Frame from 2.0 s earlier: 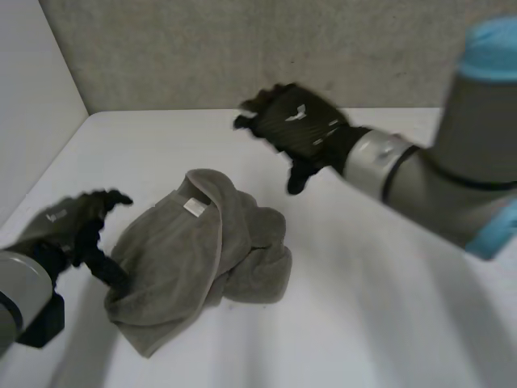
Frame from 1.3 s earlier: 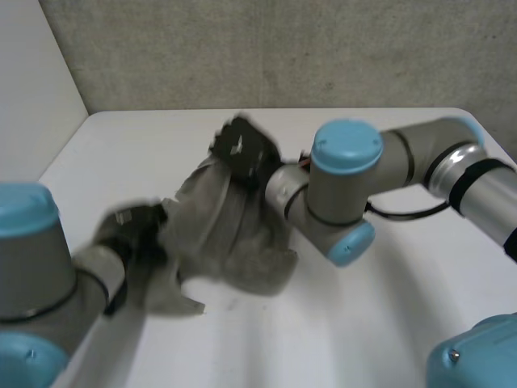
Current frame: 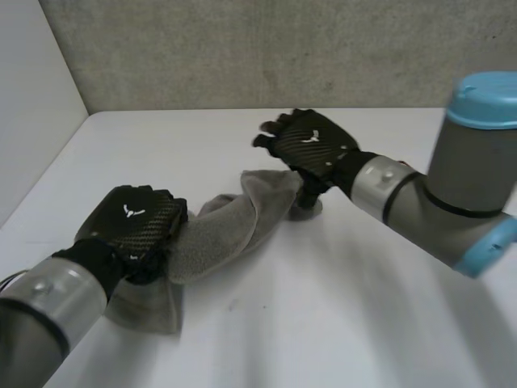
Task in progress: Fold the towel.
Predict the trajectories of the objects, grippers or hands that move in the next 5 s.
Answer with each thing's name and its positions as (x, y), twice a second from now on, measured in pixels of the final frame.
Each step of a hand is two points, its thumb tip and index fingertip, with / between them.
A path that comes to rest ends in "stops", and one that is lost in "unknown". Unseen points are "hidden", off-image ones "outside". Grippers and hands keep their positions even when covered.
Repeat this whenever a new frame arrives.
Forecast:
grey towel: (206, 247) (194, 271) (230, 206) (263, 257) (267, 250) (270, 254) (277, 252) (285, 192) (290, 49) (281, 182) (266, 220)
left robot hand: (164, 263)/(184, 207) (164, 293)/(190, 228) (145, 188)/(160, 150) (185, 233)/(201, 200) (165, 249)/(192, 183) (172, 272)/(189, 212) (175, 247)/(186, 206) (175, 226)/(183, 194) outside (176, 257)/(196, 215) (181, 289)/(219, 221)
right robot hand: (304, 205)/(254, 143) (238, 230)/(212, 210) (331, 170)/(313, 139) (330, 241)/(313, 214) (350, 229)/(338, 200) (344, 240)/(333, 210) (348, 238)/(333, 207) (354, 228)/(337, 198) outside (346, 255)/(330, 231) (352, 226)/(335, 194)

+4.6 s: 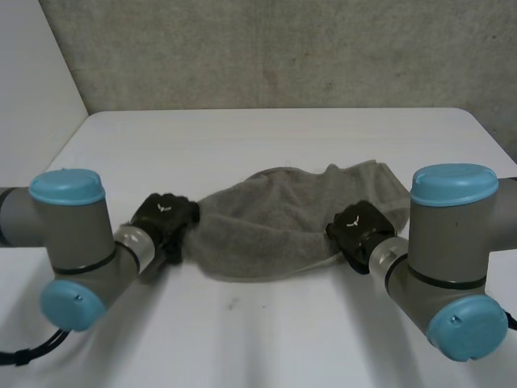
grey towel: (279, 222) (263, 220) (276, 217) (284, 219) (286, 222) (284, 216) (281, 207) (278, 202) stops
left robot hand: (176, 257)/(196, 215) (183, 297)/(225, 222) (233, 292)/(252, 217) (238, 261)/(247, 207) (200, 215)/(207, 184) (192, 211)/(203, 184) (192, 216)/(207, 189) (191, 227)/(208, 195) (189, 244)/(204, 202) (186, 261)/(201, 210) (174, 245)/(182, 203)
right robot hand: (346, 255)/(330, 231) (354, 218)/(336, 184) (350, 198)/(339, 162) (349, 194)/(340, 158) (351, 193)/(341, 160) (350, 209)/(338, 178) (348, 229)/(334, 200) (350, 237)/(336, 209) (356, 227)/(345, 199) (362, 217)/(353, 188) (366, 210)/(359, 182)

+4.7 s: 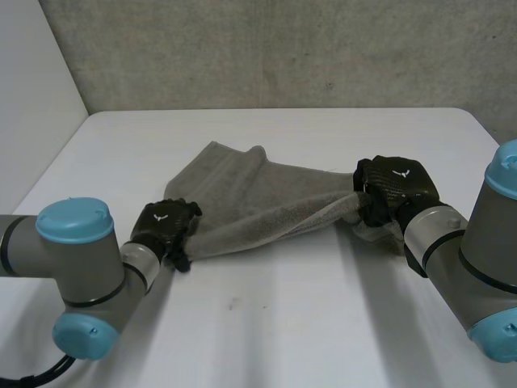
grey towel: (275, 202) (278, 201) (279, 177) (279, 137) (280, 140) (281, 172) (282, 204) (283, 218) (282, 215) (282, 228) (282, 238)
left robot hand: (185, 268)/(200, 213) (167, 231)/(171, 196) (155, 163)/(158, 138) (148, 76)/(156, 51) (146, 78)/(157, 53) (148, 142)/(160, 114) (150, 205)/(163, 176) (146, 230)/(161, 200) (142, 228)/(157, 197) (112, 221)/(136, 180) (105, 233)/(132, 192)
right robot hand: (364, 213)/(357, 184) (367, 209)/(360, 181) (376, 159)/(369, 131) (390, 79)/(381, 50) (401, 96)/(390, 62) (410, 177)/(396, 137) (419, 258)/(403, 211) (419, 290)/(406, 250) (430, 265)/(420, 240) (481, 218)/(459, 187) (491, 217)/(462, 180)

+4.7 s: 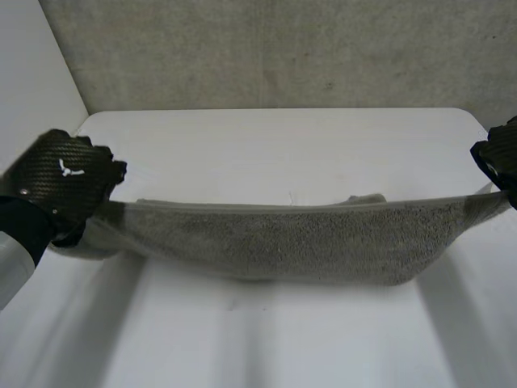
grey towel: (283, 238) (281, 238) (280, 237) (279, 236) (280, 224) (280, 211) (279, 204) (280, 209) (280, 209) (284, 209) (308, 208)
left robot hand: (93, 217)/(123, 171) (113, 244)/(138, 206) (133, 271)/(152, 240) (153, 297)/(167, 275) (157, 222)/(172, 198) (166, 171)/(180, 147) (168, 161)/(188, 121) (151, 152)/(186, 78) (158, 221)/(184, 157) (158, 229)/(183, 168) (149, 207)/(174, 134)
right robot hand: (509, 198)/(478, 158) (479, 230)/(451, 196) (450, 263)/(424, 234) (420, 295)/(397, 272) (405, 224)/(387, 199) (393, 173)/(379, 144) (391, 166)/(377, 123) (401, 179)/(378, 112) (415, 255)/(397, 204) (423, 226)/(412, 202) (450, 172)/(436, 143)

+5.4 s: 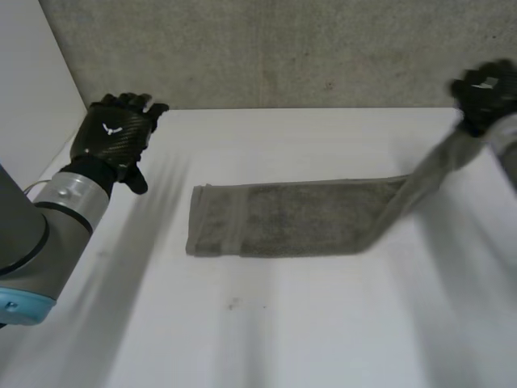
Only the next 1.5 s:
grey towel: (327, 208) (294, 213) (276, 217) (278, 217)
left robot hand: (142, 190)/(166, 108) (146, 199)/(169, 120) (163, 211)/(187, 136) (202, 228)/(226, 158)
right robot hand: (471, 129)/(456, 95) (337, 180)/(304, 130) (282, 219)/(247, 168) (345, 240)/(332, 208)

